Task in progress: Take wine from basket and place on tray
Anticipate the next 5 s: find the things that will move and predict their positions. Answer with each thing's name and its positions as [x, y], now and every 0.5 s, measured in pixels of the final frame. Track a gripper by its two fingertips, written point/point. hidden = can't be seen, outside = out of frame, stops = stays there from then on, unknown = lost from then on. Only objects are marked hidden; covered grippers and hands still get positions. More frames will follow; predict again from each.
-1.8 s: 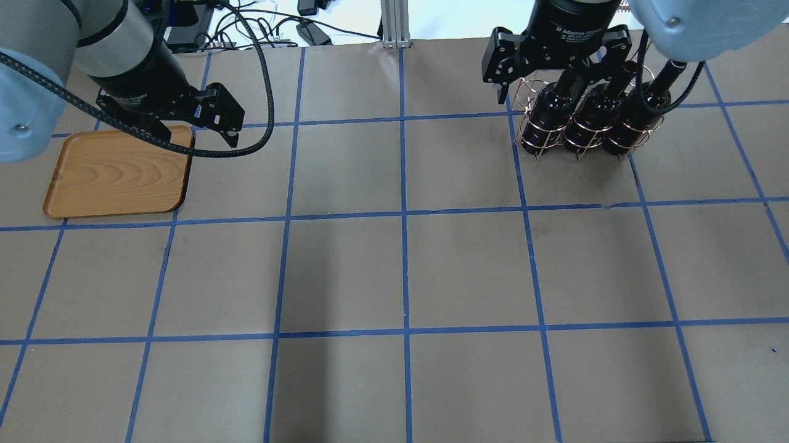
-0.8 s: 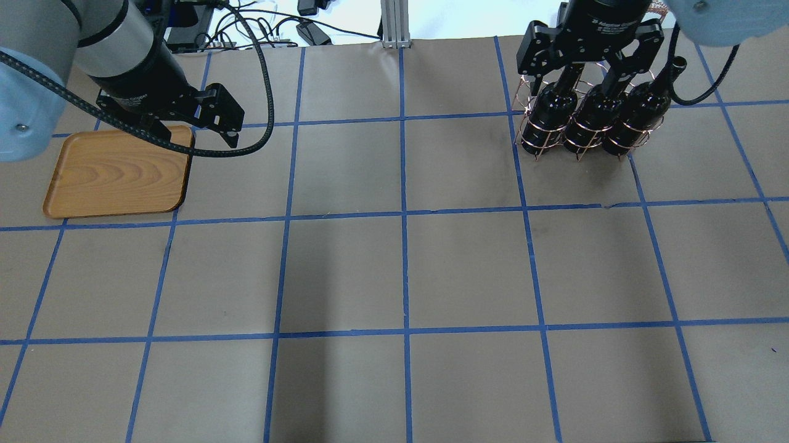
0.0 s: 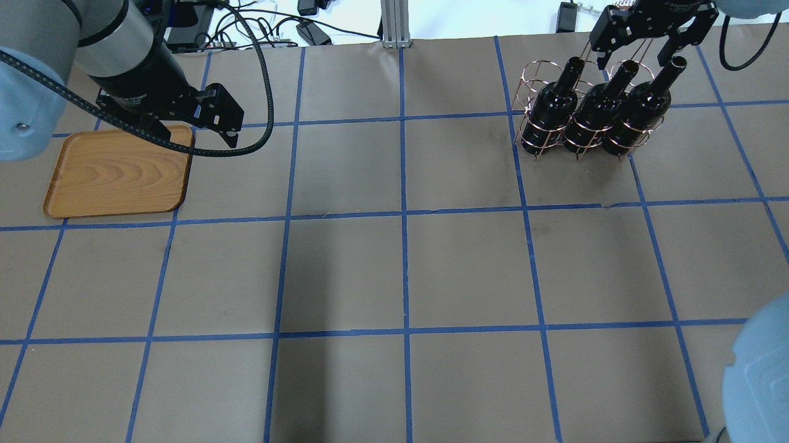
dark wine bottle: [598, 111] [598, 111] [598, 111] [598, 111] [616, 90] [627, 87] [604, 150] [526, 199] [453, 222] [416, 242] [384, 260]
robot's left gripper: [170, 141]/[232, 142] [169, 141]/[232, 142] [170, 140]/[232, 142] [171, 140]/[233, 142] [172, 140]/[233, 141] [169, 138]/[230, 139] [145, 134]/[208, 131] [120, 130]/[183, 125] [106, 126]/[169, 121] [81, 119]/[143, 116] [77, 120]/[139, 116]
robot's right gripper: [605, 62]/[662, 59] [601, 75]/[651, 71] [604, 86]/[638, 83] [613, 86]/[632, 84] [623, 70]/[642, 69] [657, 46]/[681, 44] [619, 119]/[644, 120] [528, 173]/[551, 175] [437, 201]/[458, 205] [376, 235]/[396, 240] [368, 249]/[388, 253]

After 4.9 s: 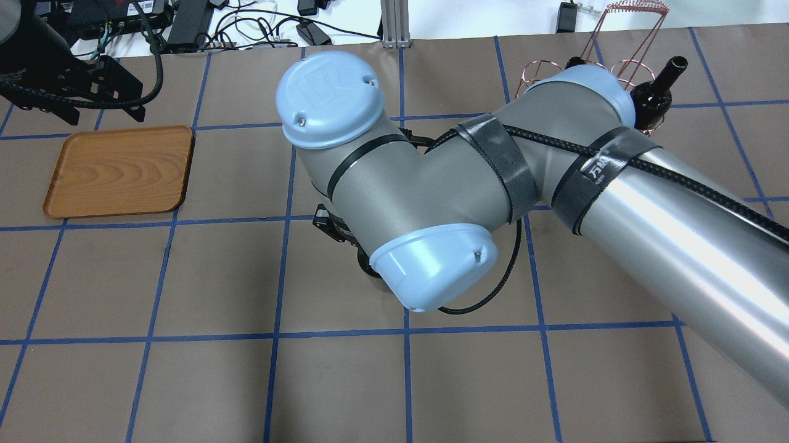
dark wine bottle: [385, 258] [383, 262] [383, 262] [383, 262] [383, 262] [383, 262] [383, 262] [383, 262] [383, 262] [382, 260] [370, 244]
robot's left gripper: [77, 119]/[139, 116] [78, 120]/[139, 117] [79, 122]/[141, 119] [97, 125]/[158, 123] [170, 132]/[231, 130] [257, 165]/[319, 167] [315, 207]/[377, 210] [342, 227]/[399, 232] [353, 234]/[398, 238] [365, 237]/[385, 239] [356, 214]/[376, 216]
robot's right gripper: [369, 247]/[389, 252] [366, 252]/[390, 256] [353, 242]/[402, 251] [371, 196]/[435, 204] [485, 129]/[556, 131] [537, 124]/[609, 120] [536, 129]/[606, 125] [548, 161]/[623, 158] [533, 116]/[602, 116] [528, 86]/[595, 85] [526, 76]/[595, 76]

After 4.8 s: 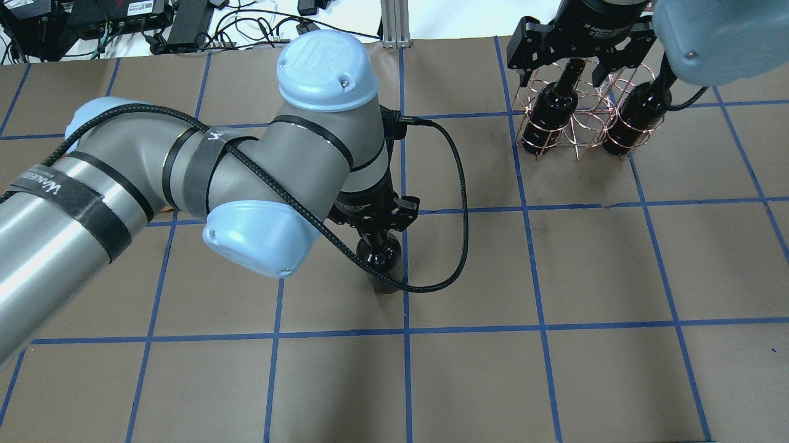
dark wine bottle: [380, 256] [359, 230] [252, 170] [171, 142] [108, 131] [93, 135] stops
robot's left gripper: [363, 230]/[383, 232] [322, 185]/[343, 188] [213, 126]/[233, 127] [121, 99]/[140, 99] [59, 92]/[76, 93] [38, 100]/[56, 101] [45, 104]/[62, 104] [33, 101]/[64, 102] outside/[57, 85] [97, 96]/[161, 92] [156, 113]/[224, 111]
robot's right gripper: [525, 80]/[593, 80] [530, 76]/[601, 75] [527, 86]/[598, 85] [517, 94]/[592, 93] stops

